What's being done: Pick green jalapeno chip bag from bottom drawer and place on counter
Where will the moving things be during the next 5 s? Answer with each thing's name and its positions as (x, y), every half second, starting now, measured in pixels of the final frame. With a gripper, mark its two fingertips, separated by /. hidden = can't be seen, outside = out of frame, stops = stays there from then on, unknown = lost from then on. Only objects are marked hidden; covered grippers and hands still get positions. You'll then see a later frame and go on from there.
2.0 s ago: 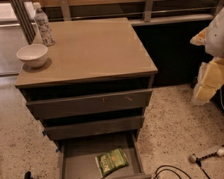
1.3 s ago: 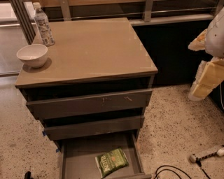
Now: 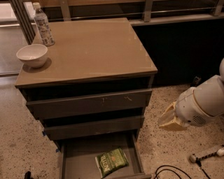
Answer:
robot gripper with yellow fingers: (159, 121)/(160, 127) (156, 125)/(157, 130) (148, 134)/(149, 138) (137, 145)/(137, 149) (125, 157)/(126, 160) (127, 155)/(127, 158) (129, 153)/(129, 156) (126, 151)/(126, 155) (123, 155)/(123, 158) (118, 158)/(119, 162) (114, 160)/(115, 165)

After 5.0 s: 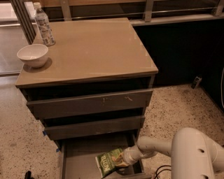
green jalapeno chip bag: (112, 162) (112, 162) (112, 162) (111, 163) (111, 164) (111, 165) (111, 165) (110, 165) (110, 165) (109, 163) (105, 159)
robot gripper with yellow fingers: (114, 160)/(115, 165) (114, 154)/(115, 173) (114, 151)/(115, 177) (113, 152)/(114, 178) (113, 152)/(114, 178) (112, 156)/(113, 174) (111, 161)/(112, 170) (109, 161)/(109, 168) (108, 161)/(109, 166) (108, 159)/(108, 164) (104, 155)/(104, 161)

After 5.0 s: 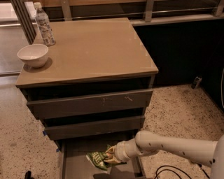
green jalapeno chip bag: (105, 159) (101, 153) (103, 147) (104, 137) (104, 116) (104, 101) (104, 93) (101, 77) (101, 66) (102, 60) (101, 53)
robot gripper with yellow fingers: (104, 155)/(104, 161) (101, 148)/(100, 154) (102, 142)/(101, 148) (103, 131)/(102, 137) (104, 109)/(102, 115) (104, 92)/(101, 99) (103, 85)/(100, 91) (100, 68)/(97, 75) (100, 58)/(97, 64) (101, 52)/(99, 58) (100, 47)/(98, 52)

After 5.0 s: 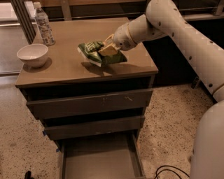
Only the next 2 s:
green jalapeno chip bag: (101, 53) (100, 54) (99, 54) (99, 55) (97, 60)
robot gripper with yellow fingers: (100, 47)/(98, 52) (98, 47)/(96, 52) (98, 48)/(96, 52) (98, 47)/(96, 54) (98, 44)/(95, 59)

